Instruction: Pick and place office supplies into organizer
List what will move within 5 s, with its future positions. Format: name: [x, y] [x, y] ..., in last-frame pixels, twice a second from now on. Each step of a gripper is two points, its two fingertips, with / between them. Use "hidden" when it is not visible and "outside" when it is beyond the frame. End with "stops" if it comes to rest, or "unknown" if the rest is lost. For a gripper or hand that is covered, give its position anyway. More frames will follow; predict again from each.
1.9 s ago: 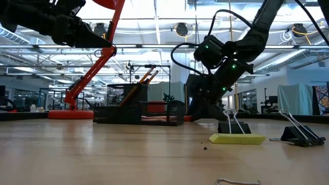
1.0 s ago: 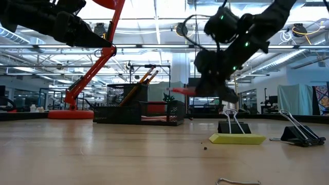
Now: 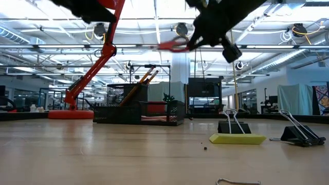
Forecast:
red-handled scissors: [170, 46] [159, 25] [150, 10] [148, 13] [147, 12] [147, 10] [147, 8] [147, 8] [146, 8] [146, 13] [149, 19]
robot's left gripper: [118, 21]/[117, 20] [134, 7]/outside [144, 22]/[142, 5] [146, 25]/[144, 3] [150, 36]/[150, 17] [148, 33]/[147, 14] [147, 30]/[145, 9] [146, 24]/[144, 2] [146, 23]/[144, 1] [150, 28]/[150, 13] [148, 25]/[148, 24]
robot's right gripper: [190, 49]/[189, 48] [187, 17]/[186, 16] [183, 17]/[182, 16] [181, 20]/[180, 18] [179, 22]/[178, 20] [179, 24]/[178, 22] [178, 25]/[178, 23] [178, 25]/[178, 24] [176, 28]/[176, 26] [176, 26]/[175, 24] [176, 27]/[175, 24]

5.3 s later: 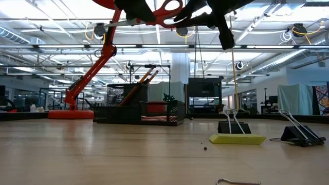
red-handled scissors: [152, 17] [153, 6] [142, 2] [120, 1] [116, 4] [128, 13] [138, 25] [142, 37] [131, 30] [115, 14] [121, 27]
robot's left gripper: [155, 20]/[155, 19] [152, 13]/[152, 12] outside outside outside [135, 22]/[135, 21] [144, 33]/[144, 33] [144, 44]/[143, 44] [137, 43]/[136, 42] [119, 20]/[118, 20] [122, 34]/[122, 33]
robot's right gripper: [177, 27]/[175, 23] [196, 17]/[194, 11] outside outside [222, 6]/[221, 7] [216, 17]/[216, 18] [214, 20]/[214, 20] [214, 20]/[214, 21] [216, 18]/[216, 19] [222, 21]/[222, 21] [222, 20]/[222, 20]

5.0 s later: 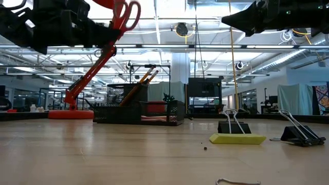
red-handled scissors: [121, 27] [123, 21] [134, 34] [140, 48] [141, 47] [141, 55] [142, 67] [142, 67] [140, 67] [135, 72] [130, 73]
black mesh desk organizer: [137, 107] [137, 107] [137, 107] [136, 107] [134, 107] [134, 107] [133, 107] [133, 107] [133, 107] [133, 107] [130, 107]
robot's left gripper: [122, 34]/[122, 33] [128, 25]/[127, 25] [136, 41]/[135, 41] [141, 57]/[141, 57] [141, 50]/[141, 50] [142, 63]/[142, 63] [141, 76]/[141, 75] [141, 78]/[140, 76] [141, 67]/[140, 66] [142, 67]/[140, 65] [138, 68]/[138, 67]

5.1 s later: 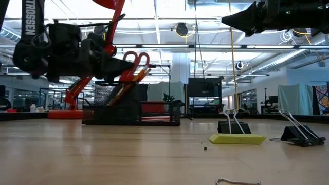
red-handled scissors: [130, 73] [121, 75] [118, 75] stops
black mesh desk organizer: [129, 107] [117, 107] stops
robot's left gripper: [135, 67]/[135, 67] [128, 71]/[128, 71] [130, 71]/[126, 67] [117, 17]/[110, 10] outside outside outside outside outside [48, 8]/[48, 8] [56, 26]/[56, 26]
robot's right gripper: [221, 20]/[221, 20] [222, 20]/[221, 20] [222, 20]/[221, 20] [222, 20]/[222, 20] [225, 14]/[225, 14] [225, 17]/[225, 17] [225, 18]/[225, 18] [225, 14]/[225, 15] [219, 20]/[219, 20] [218, 24]/[217, 24] [219, 34]/[219, 34]

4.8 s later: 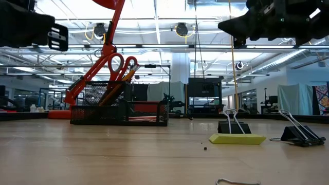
black binder clip: [230, 125] [230, 125] [230, 125] [230, 125] [230, 125] [229, 125] [228, 125] [228, 125] [220, 120] [190, 95] [158, 69]
robot's left gripper: [50, 19]/[50, 19] [68, 33]/[66, 32] [69, 35]/[66, 35] [74, 41]/[71, 40] [76, 38]/[73, 37] [77, 41]/[74, 40] [76, 43]/[74, 42] [76, 43]/[74, 42] [76, 43]/[74, 42] [76, 43]/[74, 42] [82, 51]/[80, 50]
robot's right gripper: [218, 25]/[218, 25] [223, 45]/[223, 46] [231, 50]/[226, 53] [223, 69]/[216, 70] [244, 93]/[230, 90] [242, 110]/[227, 105] [231, 113]/[220, 109] [233, 115]/[224, 112] [225, 113]/[225, 113] [190, 81]/[190, 81] [158, 60]/[158, 60]

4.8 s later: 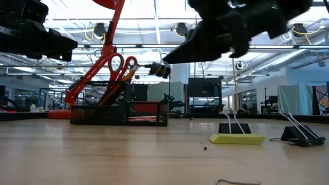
red-handled scissors: [117, 75] [117, 75] [117, 75] [123, 74] [128, 74] [131, 74] stops
black mesh desk organizer: [117, 107] [117, 107] [117, 107] [124, 107] [130, 107] [134, 107] [134, 107] [135, 107] [136, 107] stops
black binder clip: [160, 68] [155, 69] [159, 75] [158, 74] [158, 73] [156, 73] [141, 73] [123, 79] [125, 92] [127, 106] [128, 113]
robot's left gripper: [76, 43]/[74, 42] [88, 64]/[87, 64] [80, 71]/[80, 71] [80, 96]/[80, 96] [92, 104]/[92, 104] [96, 101]/[96, 101] [91, 35]/[90, 35] [88, 33]/[86, 32] [88, 35]/[86, 34] stops
robot's right gripper: [163, 60]/[163, 60] [157, 60]/[157, 60] [161, 67]/[161, 67] [159, 63]/[159, 63] [160, 65]/[160, 65] [159, 66]/[159, 66] [151, 60]/[151, 60] [120, 75]/[120, 75] [122, 88]/[122, 88] [128, 93]/[128, 93] [127, 94]/[128, 92]

